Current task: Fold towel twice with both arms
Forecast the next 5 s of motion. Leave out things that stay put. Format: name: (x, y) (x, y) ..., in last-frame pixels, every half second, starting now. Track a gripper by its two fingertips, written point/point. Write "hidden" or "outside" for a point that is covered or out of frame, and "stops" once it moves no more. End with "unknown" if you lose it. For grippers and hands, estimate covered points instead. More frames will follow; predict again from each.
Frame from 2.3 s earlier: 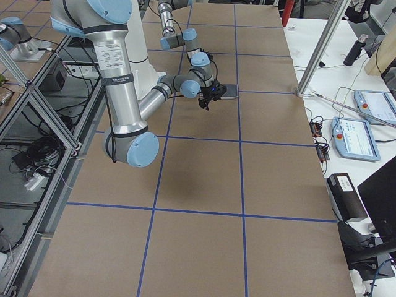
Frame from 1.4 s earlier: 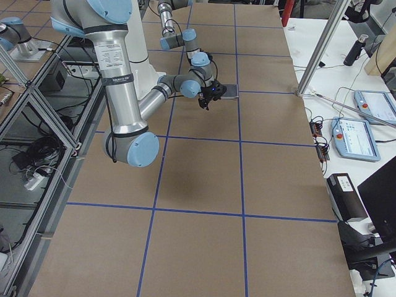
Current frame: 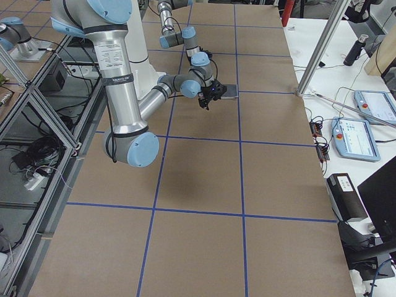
grey towel: (218, 91) (217, 89) (217, 88) (220, 88) (223, 88) stops
robot's left gripper: (202, 83)/(202, 84) (199, 79)/(199, 79) (199, 78)/(199, 78) (215, 78)/(215, 78) (229, 78)/(229, 78) (235, 80)/(235, 80) (236, 79)/(239, 79) (236, 74)/(245, 76) (235, 76)/(243, 77) (229, 83)/(237, 85) (227, 82)/(235, 84)

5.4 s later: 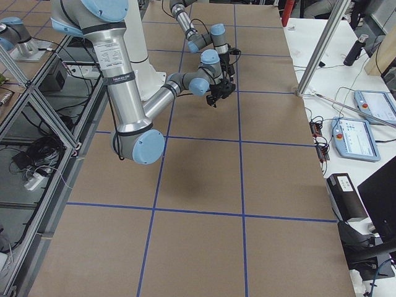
robot's left gripper: (225, 78)/(233, 80) (225, 76)/(233, 78) (228, 77)/(236, 79) (232, 79)/(240, 81) (235, 79)/(243, 82) (238, 78)/(246, 80) (243, 70)/(251, 71) (240, 46)/(247, 47) (235, 24)/(236, 27) (230, 6)/(228, 12) outside/(224, 2)
robot's right gripper: (227, 97)/(216, 106) (227, 97)/(216, 106) (227, 97)/(216, 107) (227, 97)/(216, 107) (227, 99)/(216, 109) (227, 99)/(216, 109) (229, 99)/(218, 109) (237, 104)/(226, 115) (240, 120)/(234, 134) (234, 149)/(234, 167) (228, 165)/(229, 184)

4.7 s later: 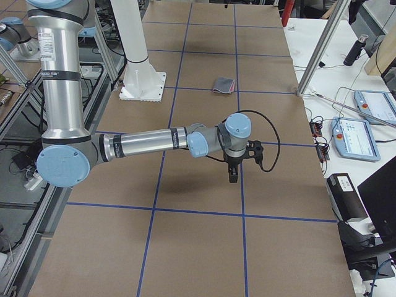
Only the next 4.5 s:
robot's right gripper: (230, 161)/(232, 180) (227, 166)/(229, 185) (228, 166)/(229, 185) (229, 165)/(230, 186) (227, 168)/(227, 188) (222, 173)/(221, 193) (220, 175)/(218, 196) (222, 173)/(221, 193) (222, 170)/(222, 190) (224, 168)/(224, 188)

